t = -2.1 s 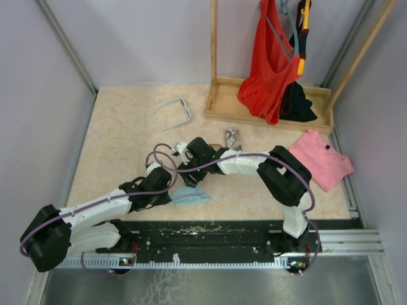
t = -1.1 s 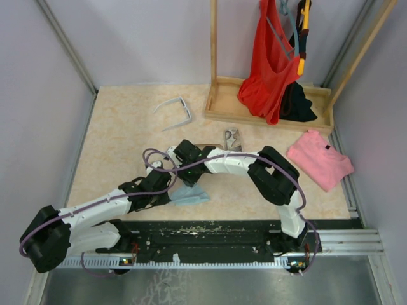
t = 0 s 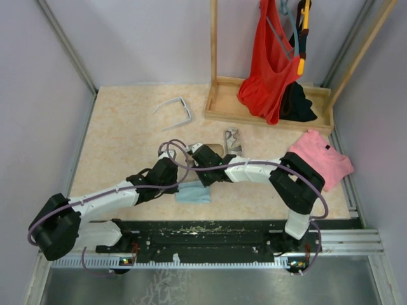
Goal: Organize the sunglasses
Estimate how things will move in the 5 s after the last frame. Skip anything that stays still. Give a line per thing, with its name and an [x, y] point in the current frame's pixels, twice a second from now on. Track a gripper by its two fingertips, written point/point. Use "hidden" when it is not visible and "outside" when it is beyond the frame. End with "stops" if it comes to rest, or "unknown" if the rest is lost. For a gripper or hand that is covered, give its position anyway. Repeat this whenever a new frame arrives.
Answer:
light blue cleaning cloth: [193, 193] [200, 183] [200, 177] [206, 197] [206, 200] [208, 191] stops
robot's left gripper: [177, 185]/[177, 185] [184, 175]/[184, 175] [186, 169]/[186, 169] [190, 191]/[190, 191] [194, 185]/[194, 185] [193, 174]/[193, 174] [194, 179]/[194, 179] [190, 177]/[190, 177] [184, 174]/[187, 175] [187, 173]/[193, 175] [190, 169]/[198, 172]
robot's right gripper: [203, 182]/[203, 182] [207, 169]/[207, 169] [205, 169]/[206, 169] [206, 190]/[206, 190] [217, 185]/[218, 185] [218, 172]/[218, 172] [222, 179]/[222, 178] [220, 173]/[220, 173] [218, 179]/[219, 178] [216, 188]/[217, 187] [221, 188]/[221, 188]

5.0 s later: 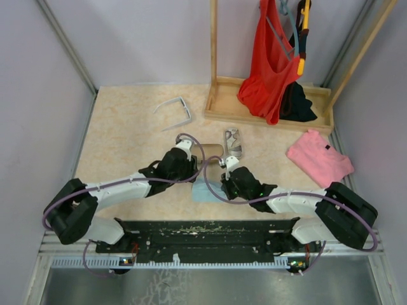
robot's left gripper: [189, 169]/[198, 172] [184, 169]/[194, 171] [188, 173]/[196, 174] [190, 186]/[196, 187] [192, 190]/[195, 190] [200, 196]/[200, 196] [203, 205]/[203, 205] [194, 180]/[197, 180] [188, 170]/[192, 170] [193, 167]/[199, 168] [193, 169]/[199, 170]
robot's right gripper: [222, 187]/[222, 187] [218, 177]/[219, 177] [219, 180]/[220, 179] [219, 181]/[219, 180] stops

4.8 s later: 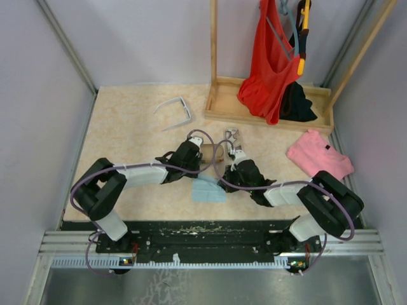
robot's left gripper: [193, 169]/[198, 171] [191, 169]/[199, 171] [193, 169]/[201, 171] [194, 172]/[201, 175] [196, 172]/[202, 175] [201, 175]/[202, 175] [201, 176]/[201, 176] [198, 167]/[198, 167] [192, 172]/[199, 175] [192, 172]/[199, 175] [195, 174]/[199, 175]

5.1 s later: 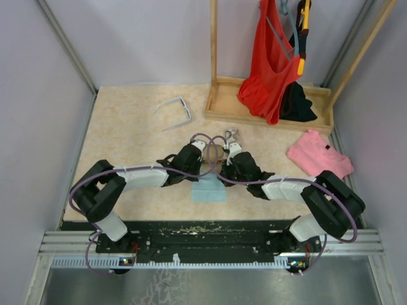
robot's left gripper: [197, 174]/[199, 175] [199, 176]/[199, 176] [196, 172]/[196, 172] [196, 175]/[196, 175] [197, 178]/[197, 178] [197, 181]/[197, 181] [197, 184]/[197, 184] [195, 189]/[197, 190] [193, 191]/[196, 193] [186, 183]/[196, 186] [187, 184]/[198, 186]
robot's right gripper: [218, 176]/[218, 176] [218, 176]/[219, 176] [218, 168]/[219, 168] [220, 171]/[220, 171] [220, 176]/[221, 176] [220, 181]/[221, 180] [218, 183]/[219, 182] [217, 187]/[219, 186] [220, 191]/[222, 190] [228, 184]/[235, 182] [225, 185]/[232, 184]

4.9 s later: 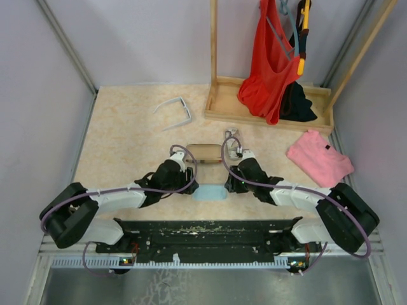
robot's left gripper: [187, 183]/[198, 185] [188, 185]/[199, 187] [189, 184]/[199, 186] [190, 184]/[200, 186] [192, 184]/[200, 186] [189, 185]/[198, 187] [190, 186]/[199, 188] [191, 186]/[199, 188] [193, 187]/[196, 188] [195, 189]/[195, 189] [193, 185]/[193, 185]
robot's right gripper: [226, 185]/[233, 184] [222, 185]/[228, 185] [222, 185]/[226, 185] [224, 185]/[224, 185] [224, 185]/[224, 185] [224, 185]/[224, 185] [224, 185]/[224, 185] [224, 185]/[224, 185] [224, 185]/[224, 185] [223, 186]/[224, 186] [222, 181]/[222, 181]

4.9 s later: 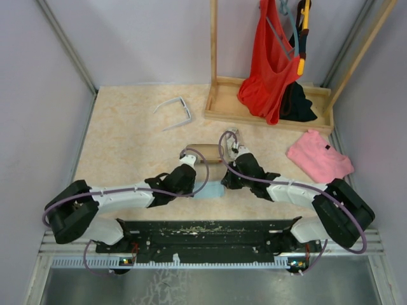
light blue cleaning cloth: [208, 190] [205, 181] [205, 166] [206, 155] stops
robot's left gripper: [193, 186]/[193, 186] [191, 176]/[191, 176] [193, 158]/[193, 158] [194, 151]/[194, 151] [192, 149]/[192, 149] [191, 147]/[191, 147] [191, 147]/[191, 147] [190, 147]/[190, 147] [189, 147]/[191, 147] stops
robot's right gripper: [222, 182]/[222, 182] [221, 178]/[221, 178] [215, 155]/[215, 155] [218, 150]/[219, 150] [218, 147]/[219, 147] [219, 148]/[219, 148] [219, 149]/[219, 149] [218, 148]/[219, 148] [218, 148]/[219, 148] [218, 145]/[221, 144] [220, 143]/[225, 143]

